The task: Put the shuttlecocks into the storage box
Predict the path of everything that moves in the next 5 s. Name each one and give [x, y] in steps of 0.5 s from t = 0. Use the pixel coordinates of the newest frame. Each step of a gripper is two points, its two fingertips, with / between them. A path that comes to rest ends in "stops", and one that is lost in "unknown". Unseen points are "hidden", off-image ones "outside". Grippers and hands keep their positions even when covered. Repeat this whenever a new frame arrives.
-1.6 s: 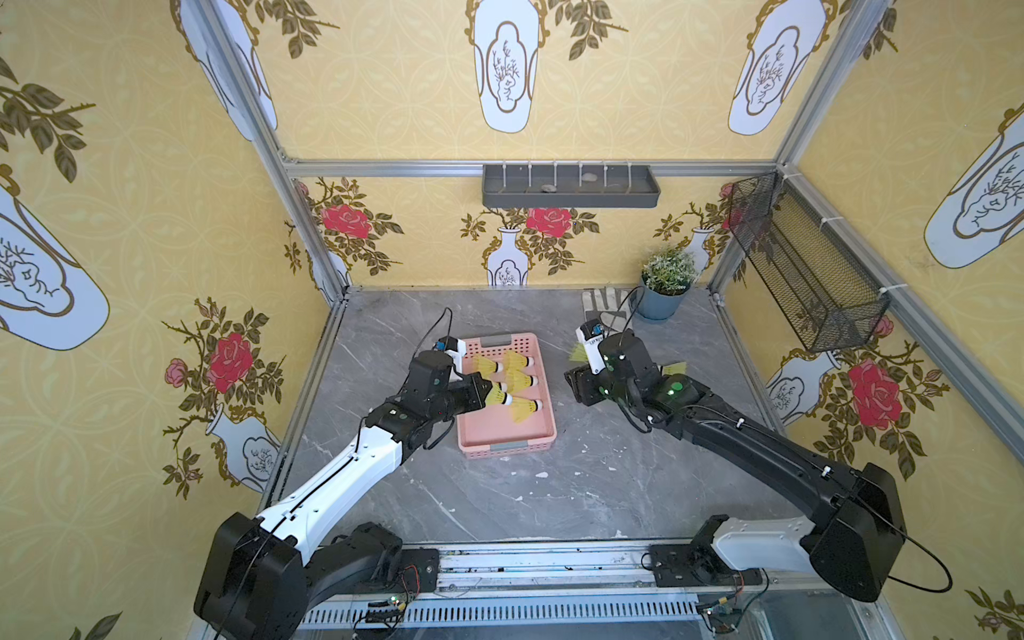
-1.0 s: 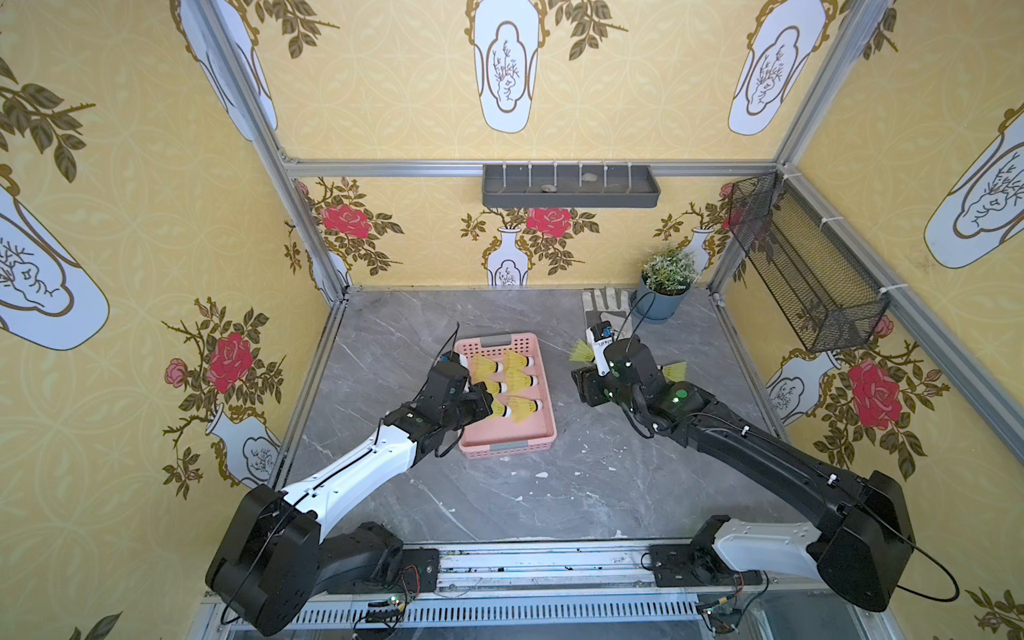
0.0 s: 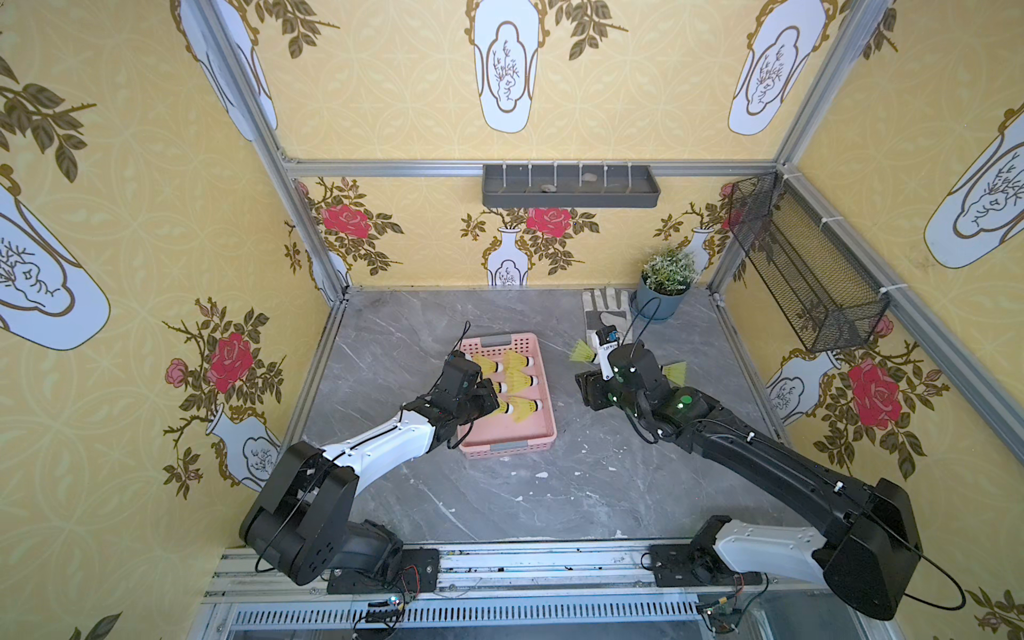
robot's left gripper: [494, 395]/[495, 395] [495, 396]/[496, 396] [493, 398]/[495, 397] [487, 399]/[499, 393] [480, 394]/[499, 386] [460, 378]/[488, 371] [424, 369]/[454, 367] [420, 375]/[450, 376] stops
robot's right gripper: [577, 377]/[602, 370] [578, 378]/[603, 371] [578, 378]/[603, 372] [578, 378]/[603, 372] [589, 376]/[614, 373] [607, 372]/[630, 373] [609, 371]/[630, 370] [600, 369]/[618, 363] [590, 362]/[604, 354] [587, 365]/[598, 358] [581, 365]/[589, 359]

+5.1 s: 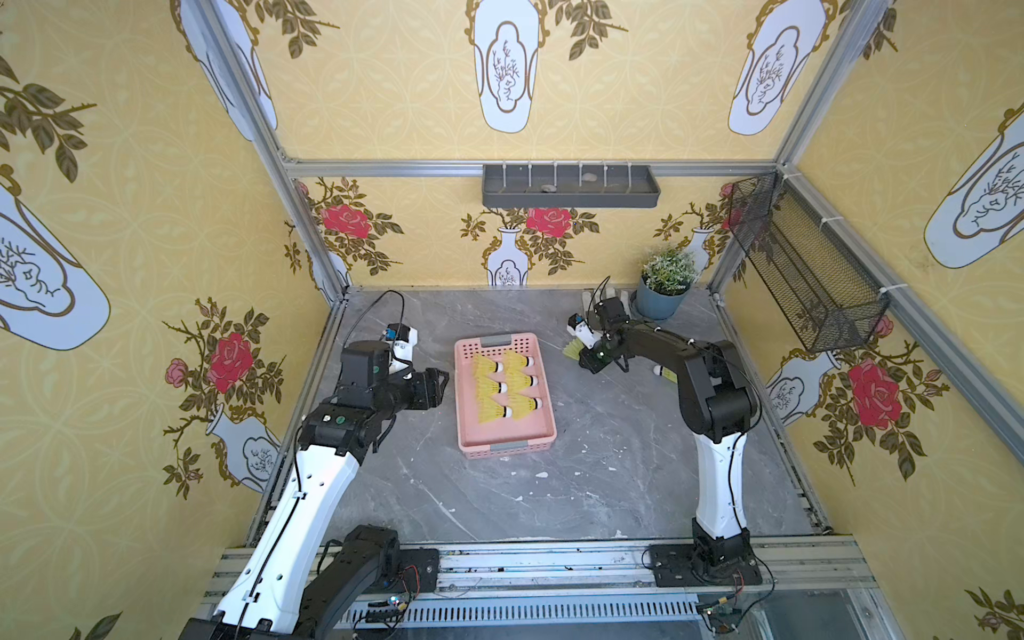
yellow shuttlecock: [574, 350] [562, 353] [544, 363] [536, 374] [536, 376] [529, 382] [521, 388] [518, 397] [520, 411] [523, 421] [527, 424]
robot's left gripper: [419, 376]/[447, 376] [436, 376]/[460, 377] [479, 368]/[495, 371] [505, 362]/[520, 372] [521, 370]/[531, 379] [527, 377]/[528, 378] [519, 374]/[519, 374] [511, 398]/[512, 398] [513, 411]/[514, 411] [521, 416]/[521, 416] [527, 422]/[527, 422]
robot's right gripper: [581, 364]/[587, 360] [576, 367]/[582, 362] [549, 376]/[554, 370] [541, 391]/[546, 383] [538, 394]/[543, 387] [538, 395]/[543, 387] [552, 389]/[571, 373] [569, 389]/[592, 379] stops

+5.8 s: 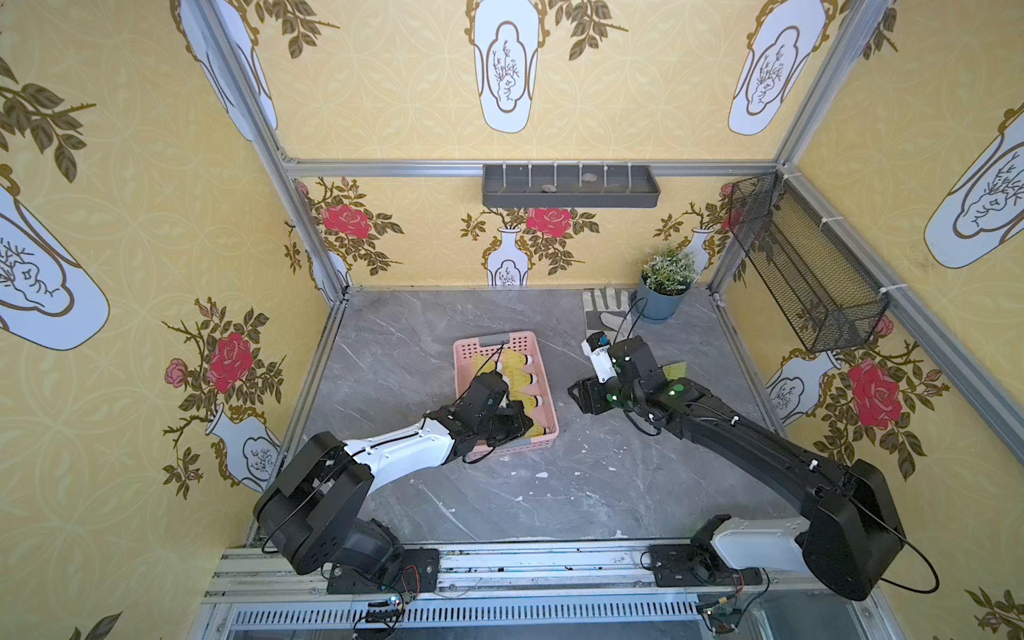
robot's left gripper: [532, 424]/[532, 423] [527, 425]/[539, 420] [515, 423]/[539, 414] [486, 396]/[518, 392] [427, 370]/[466, 372] [417, 372]/[455, 375] [414, 372]/[452, 375] stops
robot's right gripper: [569, 391]/[592, 383] [569, 391]/[592, 383] [574, 389]/[598, 381] [611, 374]/[637, 376] [647, 371]/[672, 387] [661, 372]/[680, 392] [657, 361]/[673, 381] [659, 364]/[673, 380] [659, 375]/[667, 382] [656, 377]/[674, 390] [667, 368]/[684, 383]

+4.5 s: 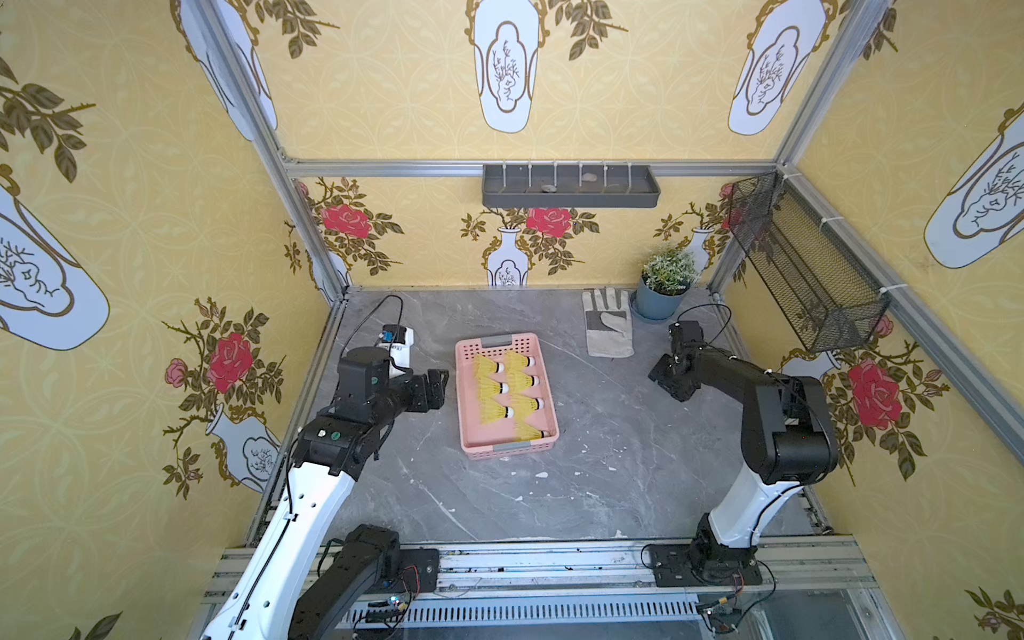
yellow shuttlecock: hidden [675, 373] [662, 375] [622, 368] [574, 362] [551, 370] [546, 374] [544, 377] [540, 380] [530, 379] [520, 377]
robot's left gripper: [409, 372]/[447, 373] [409, 372]/[446, 373] [409, 372]/[446, 373] [435, 374]/[467, 377] [486, 367]/[505, 371] [518, 365]/[531, 376] [519, 364]/[533, 376] [525, 364]/[537, 377] [532, 371]/[540, 380] [532, 379]/[532, 380] [520, 365]/[520, 366]
robot's right gripper: [656, 377]/[674, 390] [667, 368]/[684, 383] [669, 374]/[675, 378] [621, 370]/[628, 370] [567, 369]/[573, 366] [543, 381]/[547, 377] [540, 387]/[546, 381] [536, 391]/[542, 384] [534, 393]/[540, 386] [536, 394]/[545, 385] [538, 396]/[554, 381]

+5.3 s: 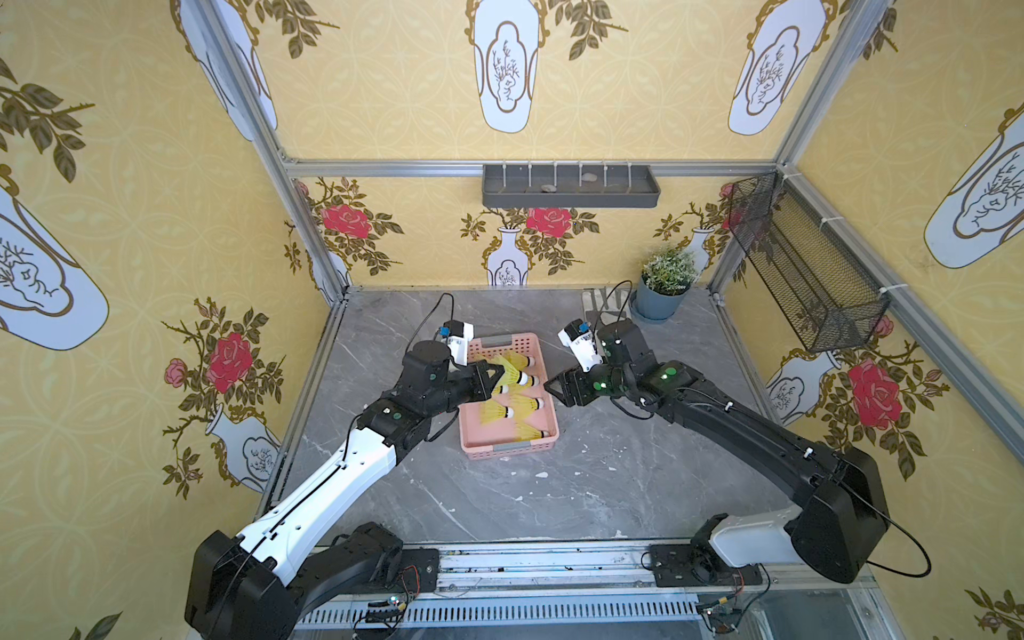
yellow shuttlecock: [514, 376] [504, 403] [500, 422] [499, 432] stops
robot's left gripper: [503, 369]/[503, 369] [499, 397]/[499, 397] [498, 413]/[498, 413] [499, 421]/[499, 421] [502, 422]/[502, 422] [504, 424]/[505, 424] [501, 430]/[510, 426] [486, 428]/[505, 420] [450, 413]/[480, 404] [400, 388]/[440, 381] [377, 376]/[422, 370]
robot's right gripper: [545, 386]/[566, 375] [563, 378]/[590, 371] [572, 380]/[599, 373] [574, 378]/[601, 372] [572, 380]/[599, 374] [572, 381]/[598, 374] [572, 382]/[598, 376] [575, 382]/[602, 377] [604, 372]/[635, 372] [662, 362]/[694, 374] [698, 375]/[733, 394]

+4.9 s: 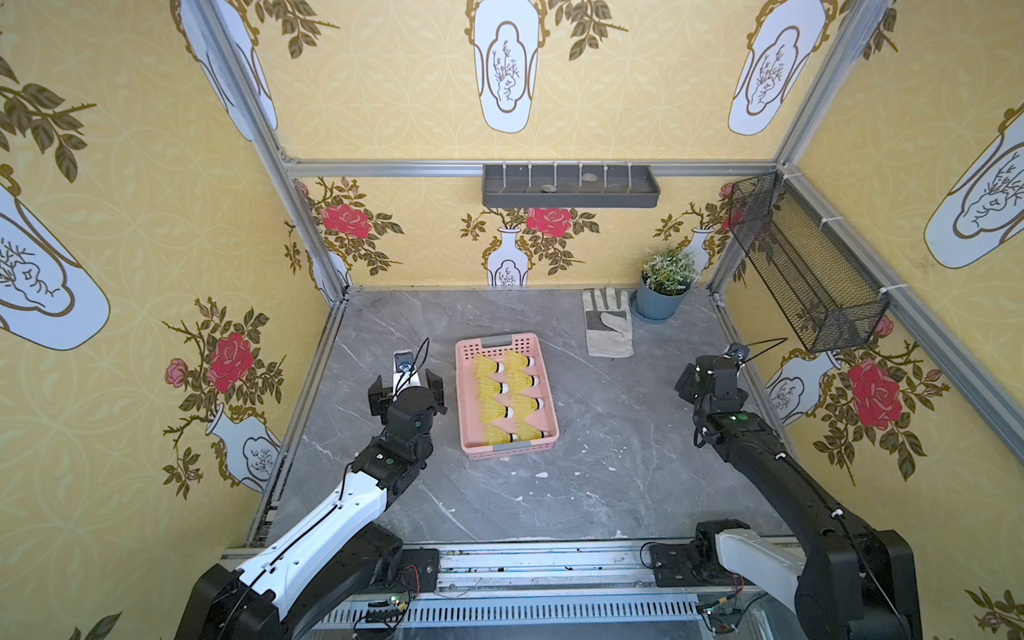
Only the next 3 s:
robot's left gripper: [382, 377]/[425, 371] [364, 376]/[410, 369] [367, 373]/[411, 367] [358, 378]/[402, 374] [374, 390]/[415, 392] stops
robot's right gripper: [693, 372]/[727, 389] [708, 380]/[744, 402] [697, 375]/[734, 392] [689, 381]/[726, 394] [679, 385]/[717, 395] stops

